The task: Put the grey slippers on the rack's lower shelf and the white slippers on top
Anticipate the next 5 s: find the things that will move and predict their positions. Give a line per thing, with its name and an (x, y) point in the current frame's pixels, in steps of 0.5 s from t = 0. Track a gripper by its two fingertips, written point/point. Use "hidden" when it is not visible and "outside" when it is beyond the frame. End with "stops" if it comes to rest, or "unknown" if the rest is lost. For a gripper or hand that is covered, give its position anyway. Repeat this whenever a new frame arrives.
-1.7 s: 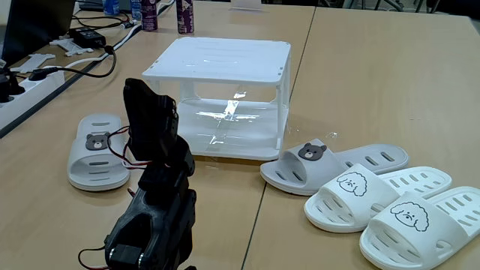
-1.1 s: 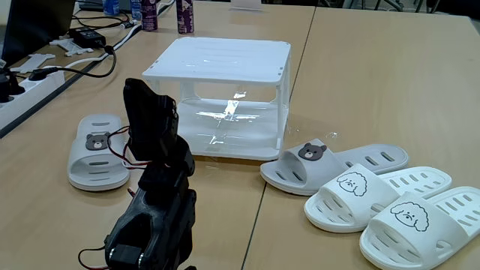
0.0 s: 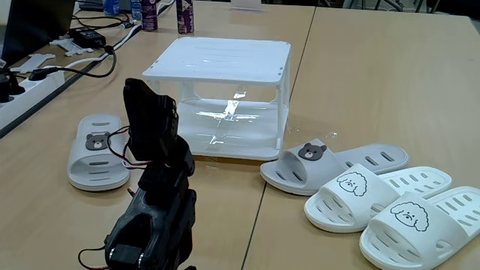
grey bear slipper: (98, 152) (98, 152) (98, 152) (98, 152) (98, 152) (98, 152) (98, 152) (98, 152) (98, 152) (98, 153) (93, 133)
gripper: (131, 81)/(131, 81) (131, 81)/(131, 81) (131, 81)/(131, 81) (131, 81)/(131, 81) (131, 81)/(131, 81) (158, 42)/(158, 42) (203, 115)/(203, 115) (102, 140)/(100, 153) (91, 138)/(90, 160) (100, 131)/(98, 152) (91, 103)/(91, 103)

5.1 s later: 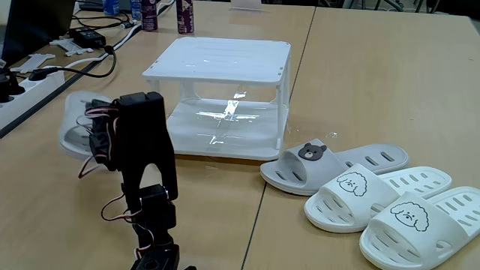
grey bear slipper: (91, 127) (145, 140) (173, 135) (183, 124) (187, 120) stops
grey bear slipper: (331, 167) (331, 167) (331, 167) (331, 167) (331, 167) (331, 167) (331, 167) (331, 167) (331, 167) (333, 163) (320, 154)
gripper: (95, 102)/(95, 103) (162, 109)/(162, 109) (170, 91)/(170, 91) (190, 81)/(190, 82) (191, 101)/(188, 117) (188, 107)/(184, 125) (184, 140)/(184, 140) (268, 139)/(265, 149) (308, 134)/(303, 152) (329, 139)/(329, 140) (330, 95)/(329, 96)

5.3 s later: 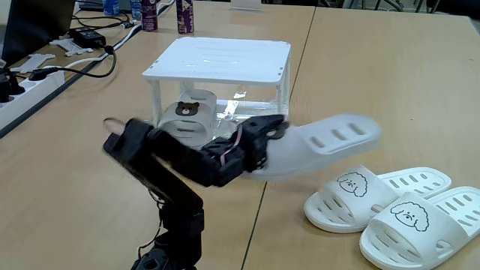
grey bear slipper: (306, 147) (233, 157) (238, 137) (243, 121) (245, 125) stops
white puppy slipper: (373, 197) (373, 197) (373, 197) (373, 197) (373, 197) (373, 197) (373, 197) (373, 197) (373, 197) (401, 154) (260, 86)
gripper: (287, 117)/(287, 118) (220, 132)/(220, 133) (206, 106)/(206, 106) (236, 94)/(236, 95) (256, 104)/(251, 122) (248, 108)/(243, 127) (247, 138)/(247, 139) (331, 185)/(329, 190) (369, 173)/(365, 191) (397, 130)/(396, 130) outside

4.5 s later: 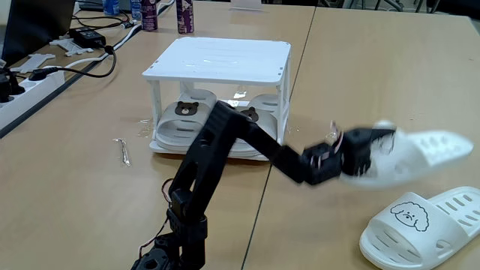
white puppy slipper: (401, 154) (260, 86) (152, 32) (173, 38) (189, 49) stops
white puppy slipper: (427, 227) (427, 227) (427, 227) (427, 227) (427, 227) (427, 227) (427, 227) (427, 227) (428, 226) (437, 197) (388, 100)
gripper: (397, 130)/(396, 130) outside outside (191, 24)/(191, 25) (192, 24)/(188, 45) (222, 29)/(218, 45) (257, 121)/(257, 121) (359, 210)/(355, 220) (411, 206)/(407, 226) (434, 190)/(433, 191) (428, 53)/(428, 54)

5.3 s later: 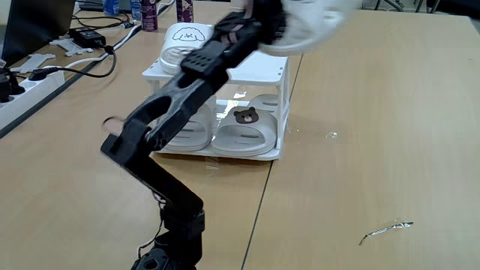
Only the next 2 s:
white puppy slipper: (308, 16) (235, 15) (241, 48) (240, 52) (240, 52)
gripper: outside outside (242, 23)/(241, 28) (237, 23)/(231, 48) outside

